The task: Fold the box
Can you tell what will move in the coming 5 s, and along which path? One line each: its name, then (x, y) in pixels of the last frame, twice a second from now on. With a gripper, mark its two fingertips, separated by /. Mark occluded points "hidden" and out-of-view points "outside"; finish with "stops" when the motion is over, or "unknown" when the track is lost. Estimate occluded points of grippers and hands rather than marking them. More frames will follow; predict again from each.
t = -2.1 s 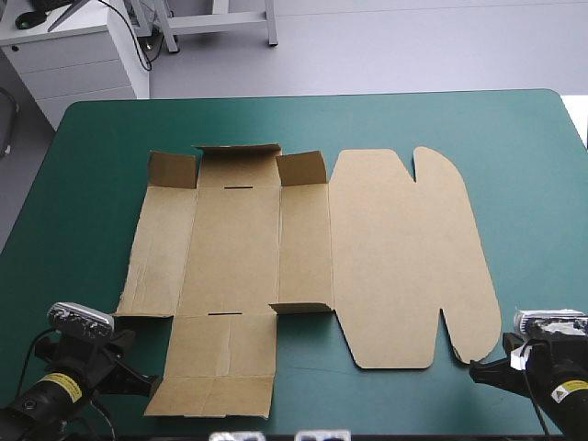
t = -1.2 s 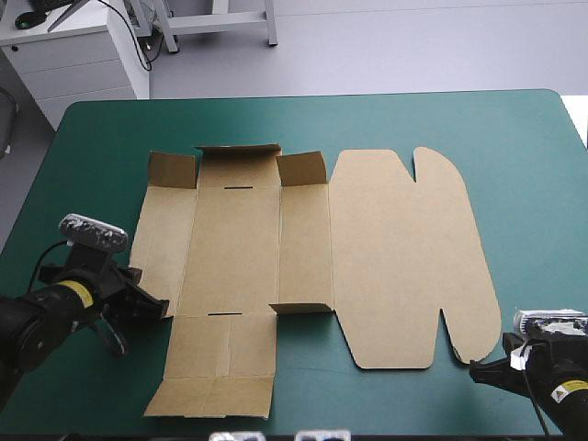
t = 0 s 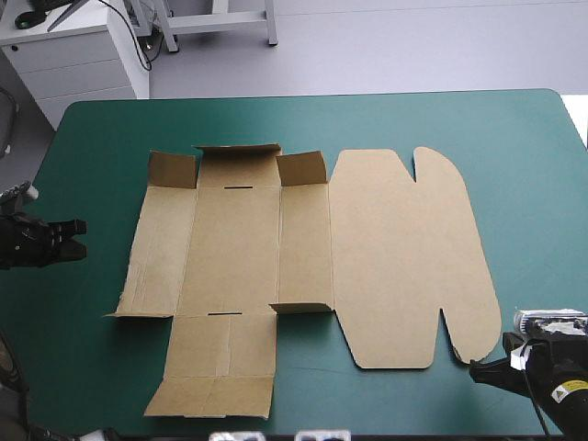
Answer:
brown cardboard box: (306, 266) (306, 266) (306, 266) (306, 266) (307, 266) (308, 266) (307, 266) (311, 266) (314, 266) (296, 248) (307, 269)
left gripper: (83, 244)/(86, 253) (104, 255)/(101, 262) (125, 266)/(116, 272) (148, 269)/(137, 277) (155, 269)/(149, 274) (155, 269)/(151, 273) (156, 270)/(145, 278) (186, 268)/(170, 278) (181, 268)/(176, 272) (165, 225)/(161, 228) (205, 209)/(203, 207)

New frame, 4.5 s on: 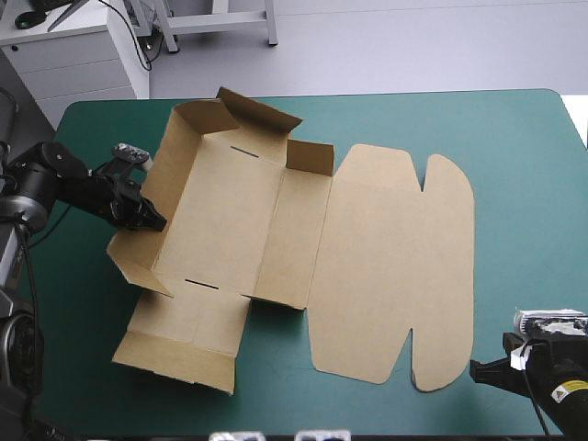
brown cardboard box: (296, 248) (307, 269) (317, 289) (319, 294) (326, 300) (326, 301) (326, 300) (325, 300) stops
left gripper: (165, 225)/(161, 228) (205, 209)/(203, 207) (245, 193)/(245, 188) (270, 204)/(270, 199) (279, 212)/(279, 207) (280, 219)/(280, 214) stops
right gripper: (478, 373)/(508, 340) (478, 373)/(508, 340) (478, 373)/(508, 340) (478, 366)/(506, 327) (484, 307)/(509, 272) (475, 201)/(491, 183) (453, 155)/(469, 143) (438, 182)/(453, 176) (429, 210)/(440, 208) (421, 236)/(429, 237) (415, 251)/(422, 254)

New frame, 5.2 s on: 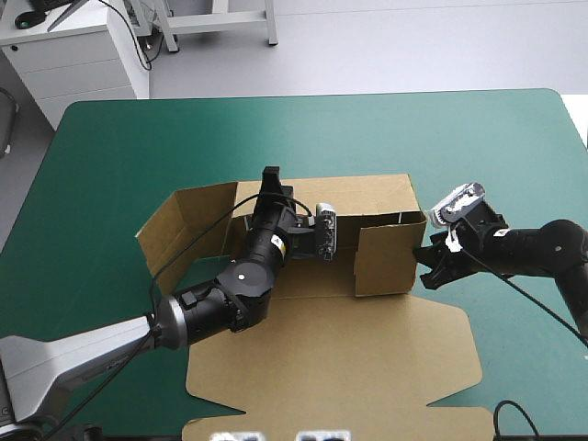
left gripper: (279, 217)/(279, 212) (279, 217)/(279, 212) (285, 231)/(286, 202) (290, 246)/(292, 191) (296, 252)/(297, 185) (304, 251)/(300, 183) (292, 243)/(289, 180) (169, 197)/(189, 171) (86, 169)/(123, 169) (90, 179)/(128, 180) (77, 185)/(116, 186)
right gripper: (413, 253)/(422, 255) (396, 241)/(419, 236) (399, 232)/(417, 227) (403, 223)/(416, 219) (406, 218)/(416, 215) (408, 217)/(416, 214) (410, 216)/(417, 213) (408, 213)/(415, 211) (395, 203)/(402, 202) (383, 178)/(400, 178) (383, 169)/(407, 169)

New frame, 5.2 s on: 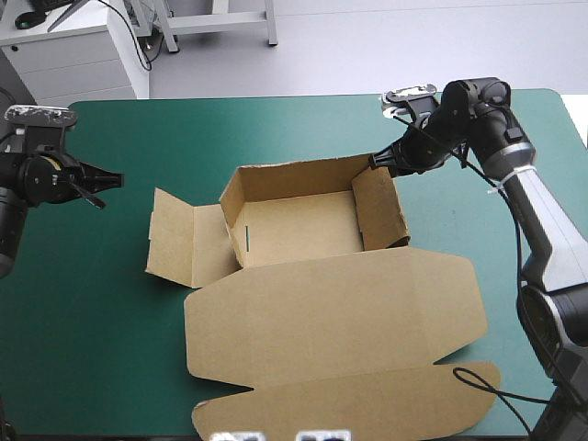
brown cardboard box: (324, 299) (324, 299) (338, 302) (340, 271) (340, 231) (326, 207) (328, 200) (315, 207) (301, 214) (288, 220) (269, 240)
left gripper: (62, 186)/(103, 186) (61, 193)/(103, 194) (61, 193)/(103, 194) (65, 181)/(89, 183) (70, 166)/(72, 169) (125, 142)/(127, 147) (159, 134)/(160, 139) (166, 140)/(167, 145) (174, 146)/(175, 152) (181, 152)/(182, 158) (175, 180)/(175, 185)
right gripper: (384, 173)/(409, 172) (382, 198)/(403, 193) (385, 205)/(395, 202) (408, 175)/(415, 172) (435, 136)/(443, 134) (438, 117)/(446, 117) (436, 111)/(445, 111) (411, 114)/(420, 114) (386, 117)/(394, 116) (361, 119)/(369, 118) (330, 139)/(339, 137)

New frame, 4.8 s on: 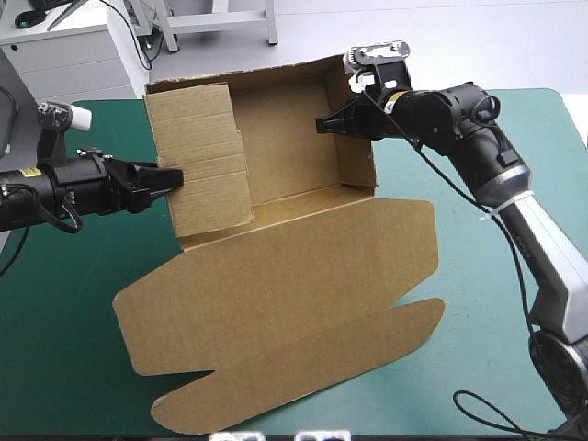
brown cardboard box: (275, 234) (260, 250) (250, 248) (252, 263) (261, 287) (258, 291) (256, 297) (249, 300) (230, 293) (246, 289) (275, 295)
left gripper: (182, 175)/(182, 180) (161, 189)/(161, 194) (141, 172)/(121, 185) (152, 174)/(132, 182) (184, 183)/(176, 186) (181, 189)/(174, 190) (179, 202)/(172, 202) (177, 212)/(170, 211) (168, 195)/(161, 193) (181, 191)/(174, 189) (207, 202)/(200, 202)
right gripper: (341, 134)/(349, 132) (311, 147)/(320, 145) (309, 149)/(317, 147) (322, 159)/(331, 158) (337, 186)/(345, 185) (337, 193)/(345, 192) (335, 204)/(343, 203) (330, 216)/(338, 215) (321, 218)/(330, 218) (334, 207)/(342, 207) (352, 204)/(360, 203)

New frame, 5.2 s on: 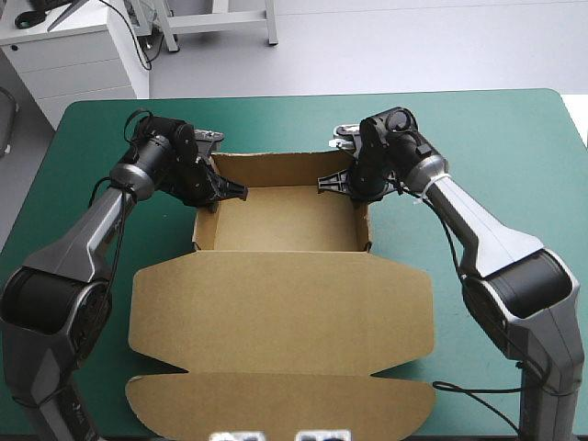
brown cardboard box: (282, 298) (281, 299) (285, 299) (289, 299) (289, 299) (289, 299) (289, 299) (289, 299) (289, 299) (304, 296) (329, 289)
left gripper: (215, 208)/(209, 208) (216, 212)/(209, 212) (223, 214)/(206, 212) (236, 220)/(196, 211) (241, 220)/(192, 208) (240, 200)/(189, 187) (223, 173)/(179, 164) (196, 172)/(166, 175) (163, 209)/(150, 230) (142, 306)/(148, 340) (131, 356)/(141, 395)
right gripper: (356, 206)/(364, 205) (352, 211)/(360, 210) (349, 210)/(365, 208) (339, 206)/(375, 201) (346, 206)/(381, 201) (342, 178)/(377, 172) (342, 163)/(375, 158) (343, 170)/(374, 166) (344, 202)/(376, 196) (365, 203)/(373, 201) (382, 192)/(390, 190)

